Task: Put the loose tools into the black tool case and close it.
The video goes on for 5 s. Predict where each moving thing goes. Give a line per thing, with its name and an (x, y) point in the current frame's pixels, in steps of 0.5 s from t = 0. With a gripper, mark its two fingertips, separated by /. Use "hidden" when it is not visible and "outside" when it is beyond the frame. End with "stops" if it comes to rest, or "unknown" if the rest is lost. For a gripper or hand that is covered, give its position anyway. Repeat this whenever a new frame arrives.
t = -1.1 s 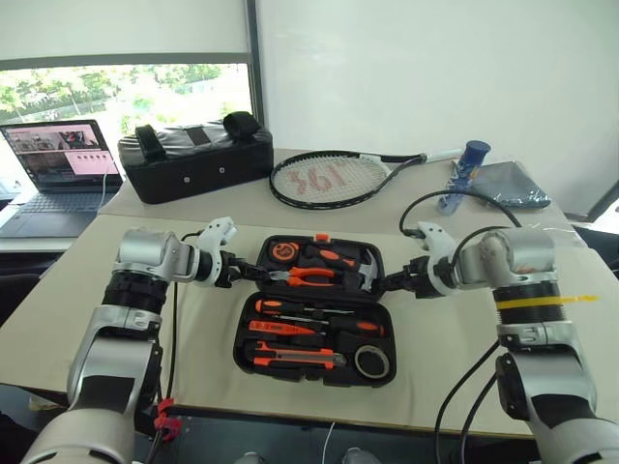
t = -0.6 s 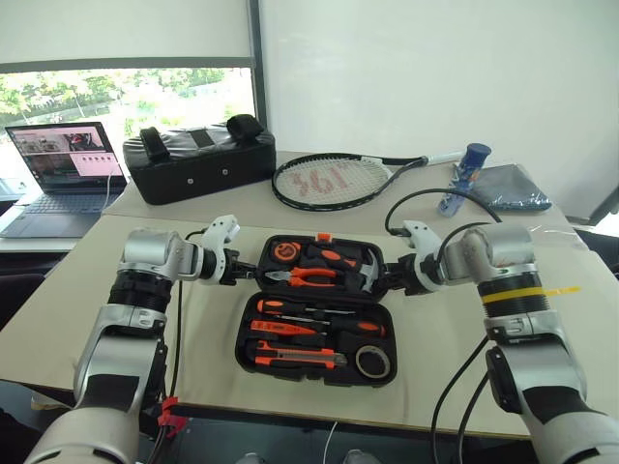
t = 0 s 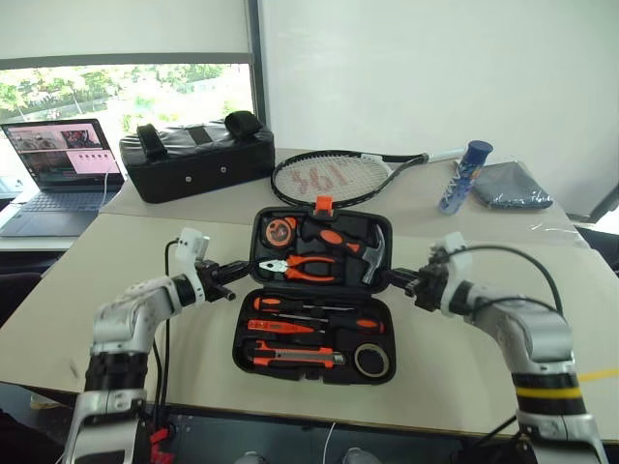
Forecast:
black tool case with orange latch: (318, 295) (321, 300) (314, 322) (311, 333) (308, 343) (307, 344) (316, 319) (324, 308) stops
left gripper: (253, 263)/(252, 269) (247, 276)/(247, 282) (237, 281)/(247, 316) (229, 305)/(235, 328) (221, 330)/(223, 341) (225, 351)/(225, 356) (244, 344)/(244, 348) (272, 332)/(272, 336) (312, 281)/(312, 285) (327, 277)/(327, 281) (327, 281)/(327, 285)
right gripper: (383, 273)/(382, 277) (392, 272)/(390, 276) (407, 292)/(383, 334) (406, 327)/(391, 354) (404, 363)/(399, 375) (392, 365)/(392, 369) (390, 317)/(390, 322) (395, 310)/(395, 314) (371, 334)/(371, 338) (349, 338)/(349, 342) (345, 347)/(345, 351)

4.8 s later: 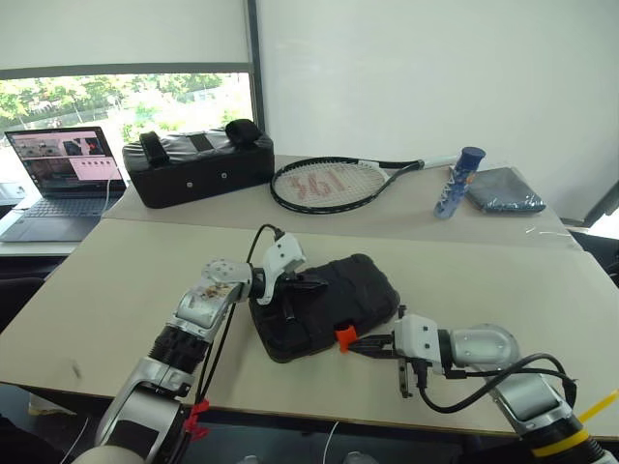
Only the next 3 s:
black tool case with orange latch: (323, 307) (323, 307) (320, 307) (316, 307) (314, 307) (311, 305) (309, 304)
right gripper: (347, 344)/(347, 348) (341, 351)/(341, 355) (338, 347)/(338, 351) (334, 344)/(334, 348) (338, 334)/(338, 338) (345, 319)/(345, 323) (352, 304)/(352, 307)

